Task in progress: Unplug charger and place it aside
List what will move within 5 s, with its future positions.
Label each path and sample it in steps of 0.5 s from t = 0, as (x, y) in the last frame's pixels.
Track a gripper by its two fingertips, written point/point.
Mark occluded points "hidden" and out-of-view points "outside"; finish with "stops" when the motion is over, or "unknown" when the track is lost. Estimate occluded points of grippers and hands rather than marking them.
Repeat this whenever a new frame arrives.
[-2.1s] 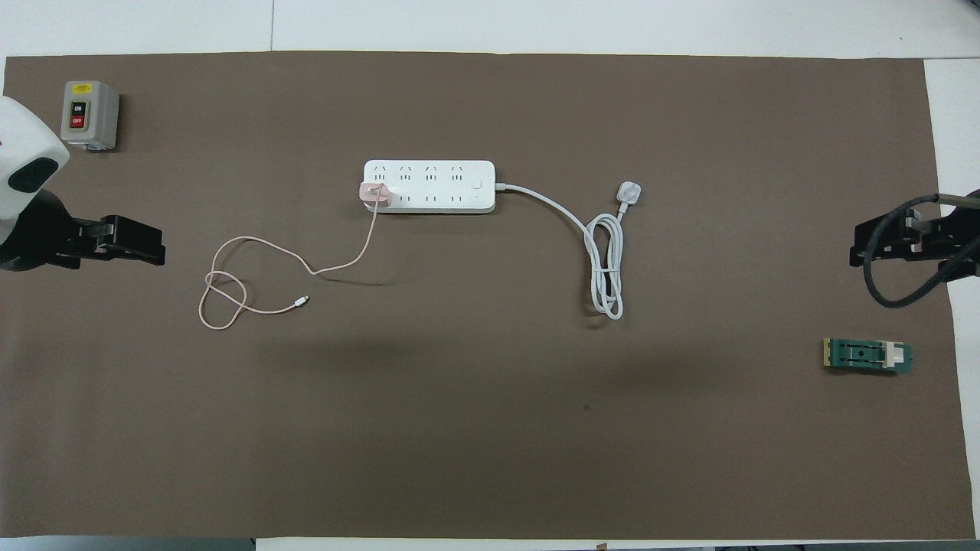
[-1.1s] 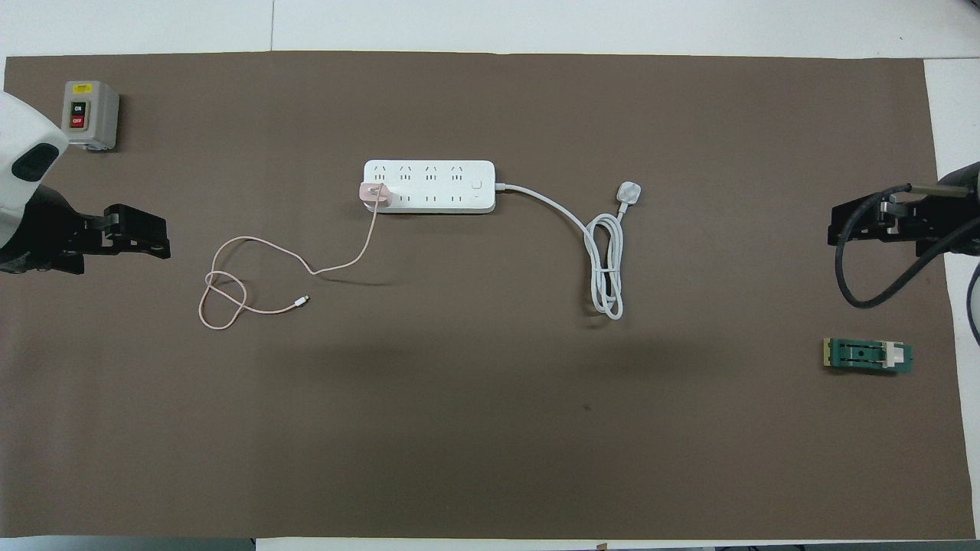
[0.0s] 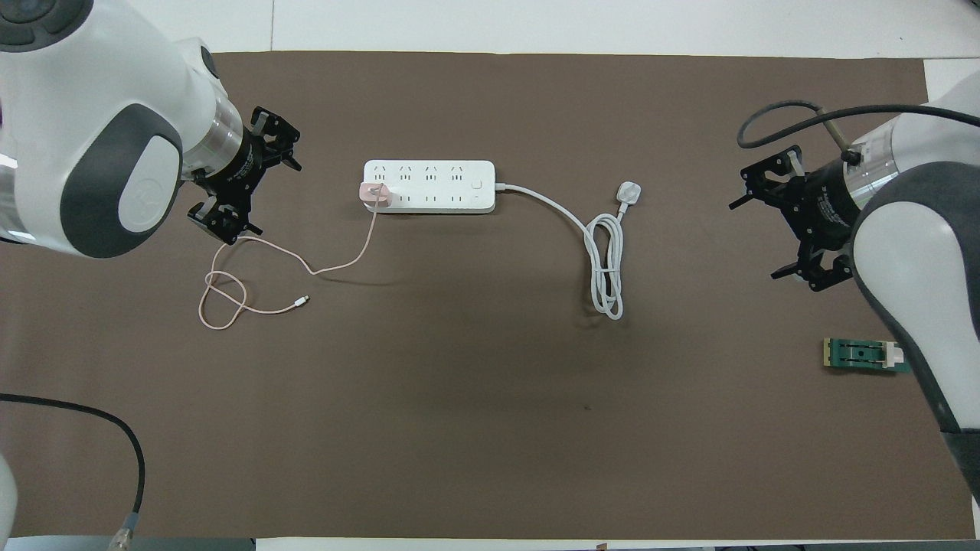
robot's left gripper: (290, 166)/(254, 225) (314, 135)/(296, 195) (341, 132)/(331, 188) (367, 143)/(357, 198) (372, 159)/(364, 212) (373, 167)/(366, 218) (370, 184)/(368, 202) stops
robot's right gripper: (774, 269)/(736, 206) (651, 253)/(650, 188) (579, 241)/(587, 181) (550, 235)/(561, 179) (533, 230)/(535, 175) (525, 215)/(526, 159) (507, 227)/(507, 171) (493, 233)/(490, 180) (486, 229)/(481, 177) (483, 220)/(477, 169) (497, 206)/(490, 155)

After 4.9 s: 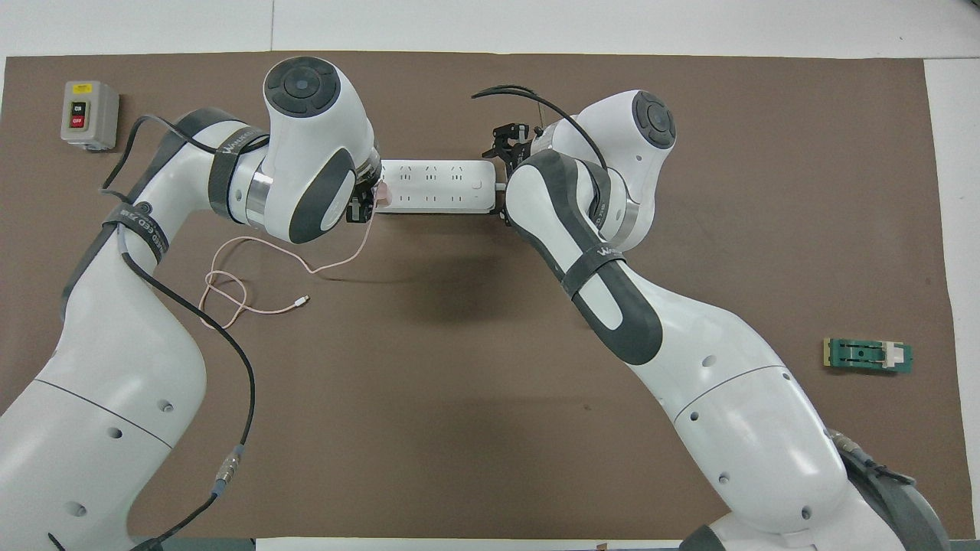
pink charger with cable: (374, 193) (374, 193) (374, 193) (374, 193) (374, 193) (374, 193) (374, 193) (360, 188) (344, 188) (306, 213) (233, 257)
robot's left gripper: (369, 184)/(368, 202) (369, 184)/(368, 202) (369, 184)/(368, 202) (369, 184)/(368, 202) (369, 184)/(368, 202) (369, 184)/(368, 202) (369, 184)/(367, 201) (361, 180)/(359, 198) (335, 175)/(328, 194) (319, 202)/(303, 215) (231, 248)/(210, 257)
robot's right gripper: (495, 208)/(488, 157) (499, 203)/(492, 152) (490, 208)/(483, 157) (476, 213)/(468, 161) (481, 209)/(475, 158) stops

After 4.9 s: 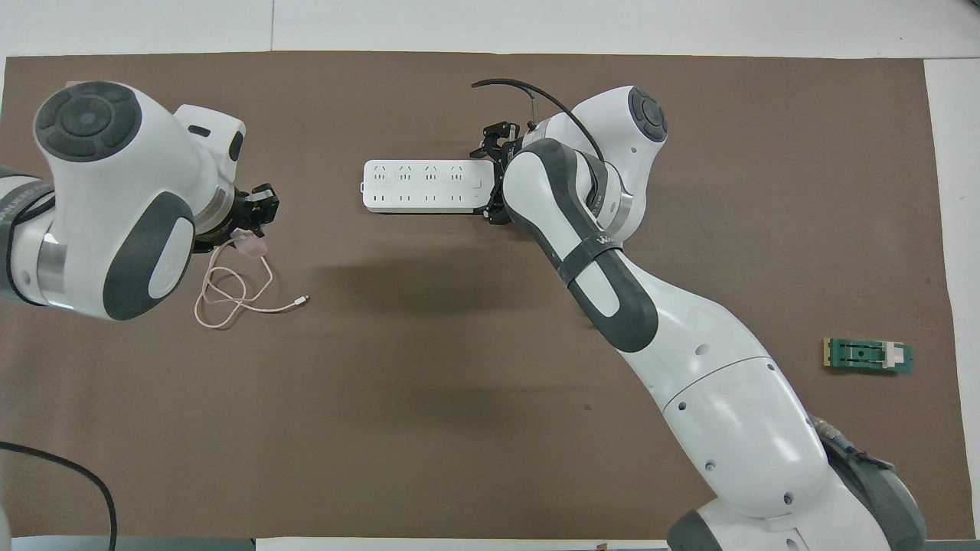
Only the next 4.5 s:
pink charger with cable: (250, 243) (199, 290) (208, 315) (208, 315) (208, 315) (208, 315) (208, 315) (208, 315) (210, 318) (214, 328)
robot's left gripper: (253, 230)/(233, 240) (205, 279)/(180, 286) (175, 274)/(111, 292) (72, 226)/outside outside (11, 257)/outside (110, 246)/(24, 263) (131, 253)/(48, 257) stops
robot's right gripper: (478, 208)/(475, 157) (509, 203)/(504, 148) (626, 209)/(598, 156) (735, 204)/(679, 171) (812, 205)/(743, 190) (901, 216)/(821, 207) (923, 252)/(841, 241) (920, 253)/(838, 243) (934, 268)/(849, 257) (938, 250)/(854, 238)

